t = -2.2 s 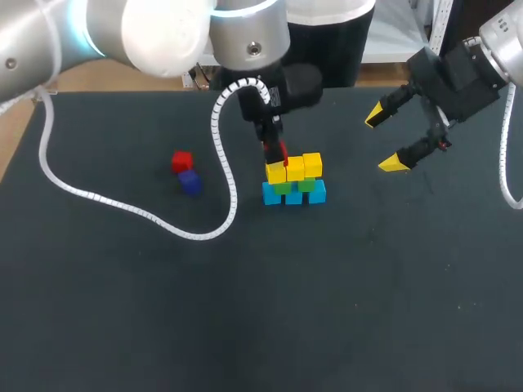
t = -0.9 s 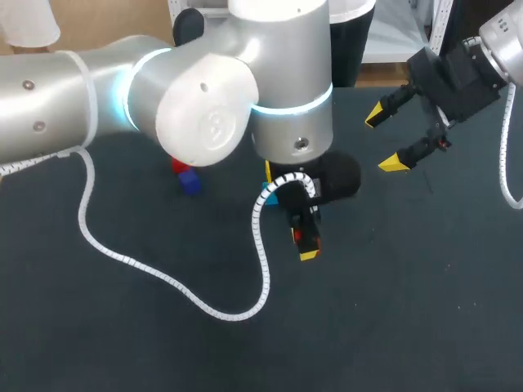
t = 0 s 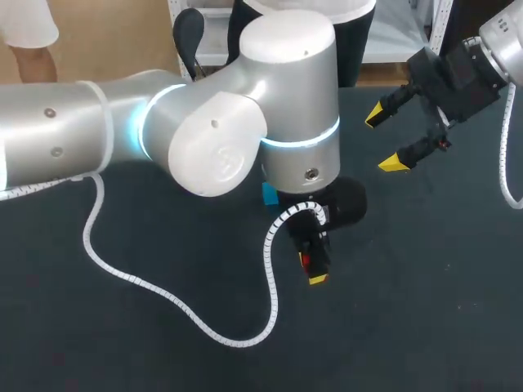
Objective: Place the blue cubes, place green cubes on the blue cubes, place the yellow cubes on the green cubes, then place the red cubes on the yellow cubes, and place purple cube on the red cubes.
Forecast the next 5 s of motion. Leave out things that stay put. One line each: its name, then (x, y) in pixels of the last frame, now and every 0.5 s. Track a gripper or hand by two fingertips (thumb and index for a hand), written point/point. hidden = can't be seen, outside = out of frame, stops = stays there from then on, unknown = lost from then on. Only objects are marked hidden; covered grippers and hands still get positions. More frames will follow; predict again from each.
red cube: (315, 268) (297, 283) stops
robot's left gripper: (309, 264)/(315, 278) (305, 254)/(320, 289) (283, 214)/(293, 259) (238, 184)/(247, 233) (194, 180)/(198, 227) (186, 184)/(191, 232) stops
robot's right gripper: (382, 166)/(370, 125) (382, 166)/(370, 125) (382, 166)/(370, 125) (382, 166)/(370, 125) (382, 166)/(370, 125) (382, 166)/(370, 125) (393, 174)/(379, 134) (393, 220)/(378, 174) (359, 270)/(342, 218) (337, 289)/(320, 241) (330, 307)/(314, 259)

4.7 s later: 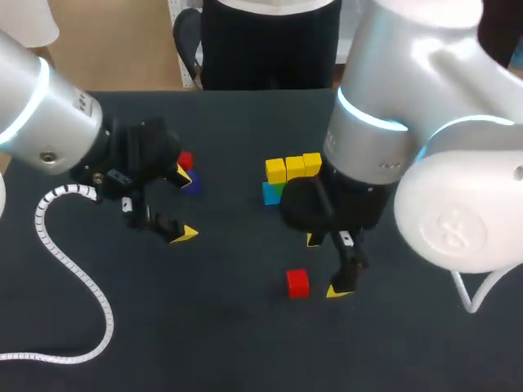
red cube: (297, 283) (297, 283) (297, 283) (297, 283) (297, 283) (297, 283) (297, 283) (297, 283) (297, 283) (297, 282) (299, 272)
hand on the left: outside outside outside outside outside outside outside (213, 51)/(210, 67) (215, 55)/(211, 68) (220, 57)/(213, 67) (225, 56)/(214, 63)
hand on the right: outside outside (377, 15)/(384, 20) outside outside outside outside (264, 80)/(268, 91) (262, 83)/(268, 92) (239, 68)/(247, 76) (209, 45)/(219, 52)
robot's right gripper: (333, 293)/(315, 245) (329, 312)/(314, 264) (319, 313)/(304, 266) (314, 311)/(298, 265) (313, 311)/(298, 265) (314, 306)/(301, 261) (307, 306)/(294, 262) (308, 306)/(296, 262) (308, 304)/(295, 262) (304, 292)/(298, 273) (303, 282)/(298, 267)

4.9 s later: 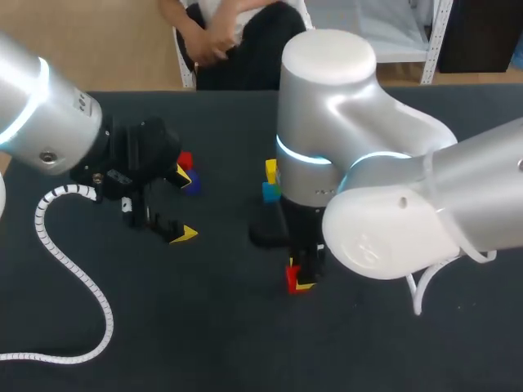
red cube: (297, 279) (303, 243) (309, 207) (315, 171) (313, 163) (309, 155) (307, 152) (305, 150) (309, 148) (314, 152) (312, 159)
robot's right gripper: (303, 286)/(298, 271) (318, 256)/(315, 240) (323, 217)/(319, 201) (322, 181)/(317, 165) (317, 172)/(313, 156) (315, 161)/(311, 146) (314, 158)/(310, 144) (311, 157)/(307, 143) (315, 155)/(311, 142) (320, 162)/(315, 149) (317, 166)/(312, 152)

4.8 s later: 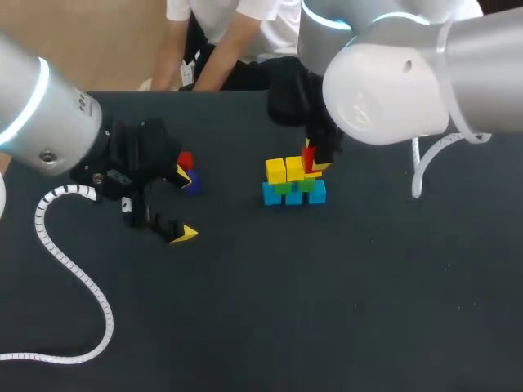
robot's right gripper: (318, 167)/(314, 153) (315, 163)/(311, 149) (314, 162)/(310, 149) (315, 161)/(312, 148) (311, 160)/(307, 147) (310, 161)/(306, 148) (310, 160)/(306, 148) (309, 161)/(305, 147) (312, 167)/(302, 133) (326, 153)/(318, 118) (346, 149)/(340, 113)

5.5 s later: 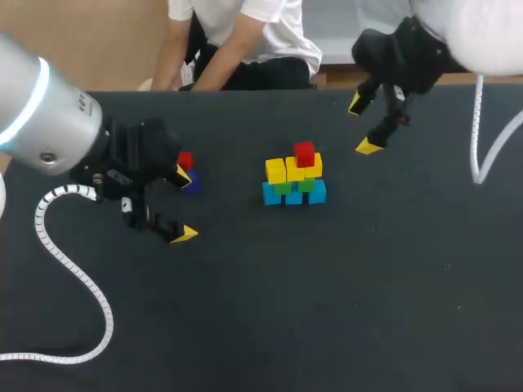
robot's left gripper: (185, 184)/(191, 233) (185, 184)/(191, 233) (185, 184)/(191, 233) (185, 184)/(191, 233) (186, 184)/(191, 233) (185, 184)/(191, 233) (171, 186)/(175, 233) (165, 176)/(166, 218) (156, 165)/(157, 204) (157, 148)/(158, 186) (157, 148)/(158, 186)
robot's right gripper: (362, 150)/(355, 113) (362, 152)/(351, 115) (349, 156)/(337, 115) (352, 150)/(341, 108) stops

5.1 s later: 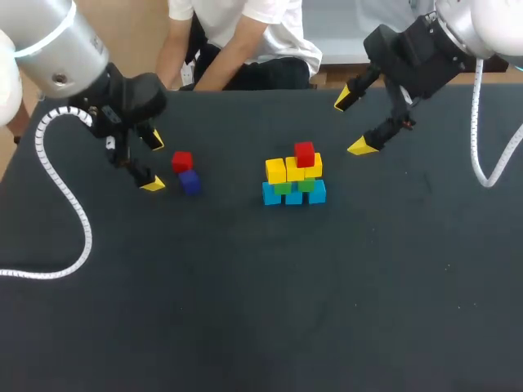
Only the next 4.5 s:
robot's left gripper: (157, 148)/(158, 186) (150, 138)/(145, 178) (156, 134)/(146, 171) (175, 142)/(164, 176) (180, 144)/(168, 176) (184, 142)/(172, 172) (182, 146)/(169, 174) (184, 143)/(172, 171) (181, 146)/(170, 172) (179, 153)/(173, 168)

